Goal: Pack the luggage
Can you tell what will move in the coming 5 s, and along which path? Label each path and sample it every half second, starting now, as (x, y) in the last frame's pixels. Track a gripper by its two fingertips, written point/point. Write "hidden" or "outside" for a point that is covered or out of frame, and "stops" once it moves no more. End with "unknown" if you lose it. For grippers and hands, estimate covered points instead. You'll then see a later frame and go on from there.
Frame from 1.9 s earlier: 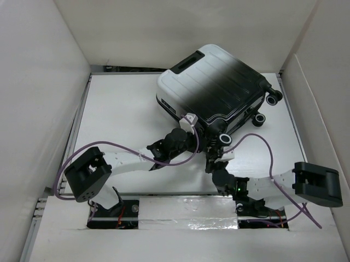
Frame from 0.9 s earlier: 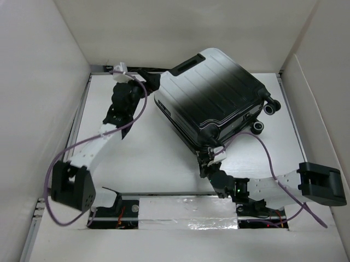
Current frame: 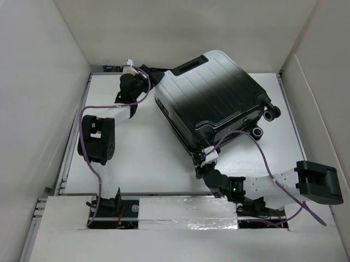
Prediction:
black and silver suitcase: (211, 101) (211, 103) (215, 105) (213, 101) (211, 101) (211, 102) (211, 102) (211, 102) (209, 106) (210, 109) (210, 110)
robot's left gripper: (154, 80)/(162, 74) (147, 89)/(156, 82) (152, 87)/(161, 82) (161, 97)/(169, 93) (154, 109)/(165, 106) (146, 87)/(158, 81) (151, 75)/(162, 69) (159, 72)/(170, 69) (154, 93)/(165, 91) (153, 99)/(161, 99) (209, 157)/(215, 161)
robot's right gripper: (193, 158)/(193, 158) (204, 163)/(204, 163) (194, 161)/(194, 161) (181, 147)/(181, 147) (165, 168)/(178, 154) (197, 148)/(202, 145) (262, 105)/(281, 111) (244, 102)/(261, 105) (243, 89)/(258, 91) (246, 80)/(262, 82) (255, 91)/(258, 91)

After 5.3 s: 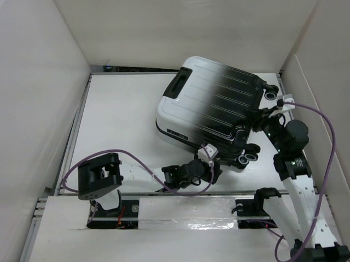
black and silver suitcase: (210, 110) (210, 110) (210, 110) (209, 110) (206, 108) (203, 106) (202, 106) (202, 106) (202, 107) (200, 109) (195, 108)
robot's left gripper: (211, 162)/(220, 169) (211, 157)/(218, 161) (210, 159)/(210, 159) (196, 156)/(196, 156) (179, 147)/(179, 148) (169, 146)/(182, 149) (171, 144)/(181, 148) (180, 145)/(181, 145) (175, 142)/(175, 142) (146, 129)/(147, 129) (136, 120)/(136, 120)
robot's right gripper: (245, 109)/(249, 108) (236, 130)/(243, 128) (232, 134)/(245, 130) (231, 135)/(244, 130) (219, 137)/(233, 131) (208, 158)/(221, 148) (206, 159)/(221, 150) (207, 151)/(220, 144) (210, 150)/(221, 144) (223, 149)/(233, 146) (226, 147)/(235, 144)

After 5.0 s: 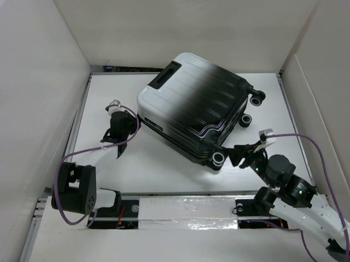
black and silver suitcase: (195, 108) (191, 110) (189, 110) (189, 110) (193, 113) (199, 115) (207, 118) (212, 119) stops
robot's left gripper: (136, 120)/(136, 120) (129, 120)/(129, 120) (114, 123)/(121, 116) (110, 81)/(117, 72) (128, 94)/(135, 87) (135, 106)/(142, 100) (154, 132)/(162, 129) (165, 129)/(166, 129) (196, 182)/(197, 183) (194, 180)/(201, 184) (196, 176)/(201, 178)
robot's right gripper: (226, 146)/(235, 144) (240, 133)/(249, 133) (242, 128)/(250, 129) (242, 124)/(242, 124) (232, 120)/(232, 120) (237, 117)/(237, 117) (257, 96)/(257, 97) (238, 68)/(244, 68) (237, 103)/(237, 103) (227, 121)/(228, 121) (224, 126)/(224, 126)

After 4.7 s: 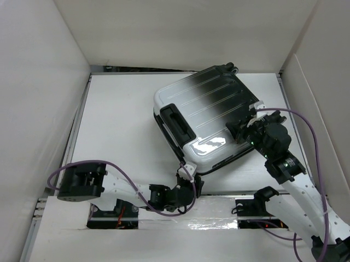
black and silver suitcase: (212, 119) (212, 119) (211, 118) (211, 118) (212, 118) (212, 118) (217, 120) (221, 121) stops
robot's left gripper: (195, 176)/(201, 179) (198, 176)/(199, 176) (195, 174)/(195, 175) (191, 173)/(191, 174) (190, 173)/(190, 173) (189, 173)/(189, 173) (185, 169)/(186, 169) (191, 168)/(192, 168) (185, 164)/(195, 170) (194, 166)/(202, 173) (204, 170)/(204, 170)
robot's right gripper: (226, 123)/(226, 123) (223, 126)/(223, 126) (205, 130)/(210, 127) (170, 125)/(176, 118) (162, 126)/(170, 118) (168, 123)/(174, 119) (182, 131)/(186, 126) (187, 133)/(191, 129) (190, 134)/(195, 130) stops

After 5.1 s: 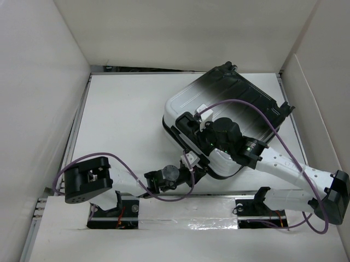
black and silver suitcase: (223, 121) (224, 121) (226, 120) (223, 119) (215, 121) (215, 122) (215, 122) (214, 121) (210, 121) (211, 122) (214, 122)
robot's left gripper: (204, 170)/(204, 170) (193, 159)/(193, 159) (171, 140)/(171, 140) (166, 134)/(166, 133) (162, 144)/(163, 144) (137, 126)/(149, 120) (137, 88)/(146, 81) (148, 108)/(156, 102) (149, 128)/(156, 125) (164, 141)/(164, 141) (187, 181)/(188, 181)
robot's right gripper: (191, 134)/(195, 131) (194, 136)/(198, 132) (194, 138)/(198, 134) (198, 137)/(201, 135) (199, 139)/(199, 139) (226, 126)/(230, 125) (270, 125)/(273, 127) (263, 125)/(266, 126) (259, 109)/(265, 110) (239, 100)/(239, 100) (205, 144)/(205, 144)

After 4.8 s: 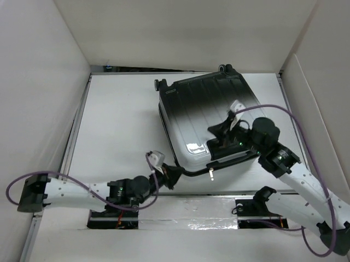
black and silver suitcase: (214, 122) (214, 122) (214, 122) (214, 122) (214, 122) (210, 121) (207, 121) (203, 121) stops
robot's left gripper: (183, 168)/(183, 168) (194, 181)/(197, 183) (199, 180)/(206, 185) (202, 178)/(213, 183) (211, 174)/(211, 174) (196, 173)/(197, 173) (189, 173)/(189, 173) (178, 170)/(178, 170) (172, 170)/(173, 170) (163, 169)/(163, 169) (146, 151)/(146, 151)
robot's right gripper: (208, 127)/(208, 127) (205, 141)/(205, 141) (183, 125)/(183, 125) (212, 127)/(212, 127) (215, 141)/(215, 141) (209, 148)/(216, 141) (197, 158)/(204, 145) (187, 155)/(191, 147) (187, 153)/(193, 144) (189, 152)/(194, 143) (189, 150)/(195, 143)

